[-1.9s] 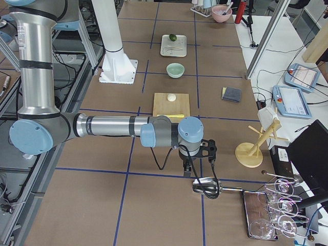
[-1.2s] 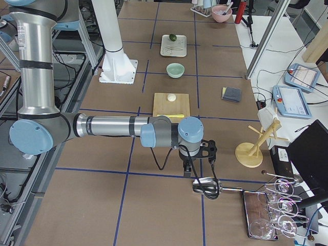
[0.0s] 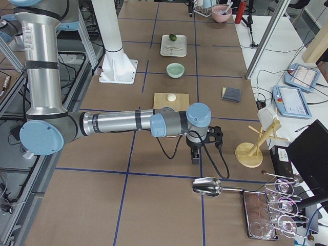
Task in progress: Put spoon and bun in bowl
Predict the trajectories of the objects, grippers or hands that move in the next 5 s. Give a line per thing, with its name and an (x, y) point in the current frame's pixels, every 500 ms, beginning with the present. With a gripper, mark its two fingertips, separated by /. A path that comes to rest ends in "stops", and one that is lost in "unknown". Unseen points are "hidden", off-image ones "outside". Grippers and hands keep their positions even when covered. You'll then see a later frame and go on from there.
white spoon: (174, 49) (174, 49) (174, 49) (174, 49) (174, 49) (174, 49) (174, 49) (176, 45) (180, 45) (183, 49) (185, 53)
robot's left gripper: (188, 21)/(187, 25) (182, 33)/(183, 38) (179, 41)/(180, 46) (178, 44)/(178, 48) (177, 46)/(177, 50) (177, 47)/(177, 50) (177, 48)/(177, 49) (178, 42)/(178, 43) (183, 43)/(183, 43) (186, 48)/(186, 49) (186, 53)/(187, 53)
robot's right gripper: (194, 141)/(195, 158) (196, 138)/(196, 155) (196, 137)/(196, 154) (198, 128)/(197, 144) (198, 113)/(197, 128) (198, 107)/(196, 121) (199, 103)/(197, 118) (197, 97)/(195, 111) (191, 94)/(189, 106) (182, 91)/(180, 102) (176, 92)/(174, 102)

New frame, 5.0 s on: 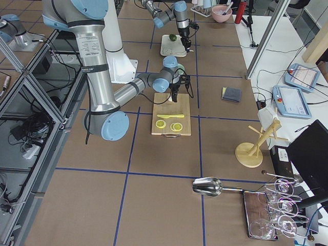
white spoon: (185, 52) (184, 55) (183, 59) (181, 62) (180, 65) (180, 67) stops
white round bun: (172, 97) (172, 97) (172, 97) (173, 95) (174, 93) (176, 82) (177, 70) (175, 65) (174, 69) (173, 71) (172, 70)
robot's left gripper: (186, 53)/(187, 53) (185, 56)/(186, 57) (185, 58)/(186, 59) (181, 63)/(182, 64) (180, 64)/(182, 65) (180, 52)/(184, 55) (187, 36)/(189, 41) (193, 25)/(193, 31) (196, 16)/(195, 23) (198, 3)/(196, 9) outside
robot's right gripper: (176, 91)/(175, 102) (173, 92)/(172, 102) (172, 93)/(170, 102) (171, 97)/(171, 100) (172, 94)/(172, 96) (176, 83)/(176, 84) (176, 67)/(176, 68) (174, 64)/(174, 66) (174, 59)/(173, 68) stops

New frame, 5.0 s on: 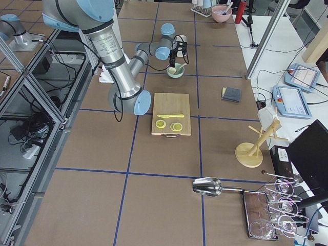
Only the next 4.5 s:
robot's left gripper: outside outside outside/(185, 0) stops
robot's right gripper: (176, 57)/(174, 67) (183, 66)/(183, 76) (195, 87)/(197, 99) (195, 120)/(199, 135) (188, 153)/(192, 171) (184, 158)/(187, 177) stops

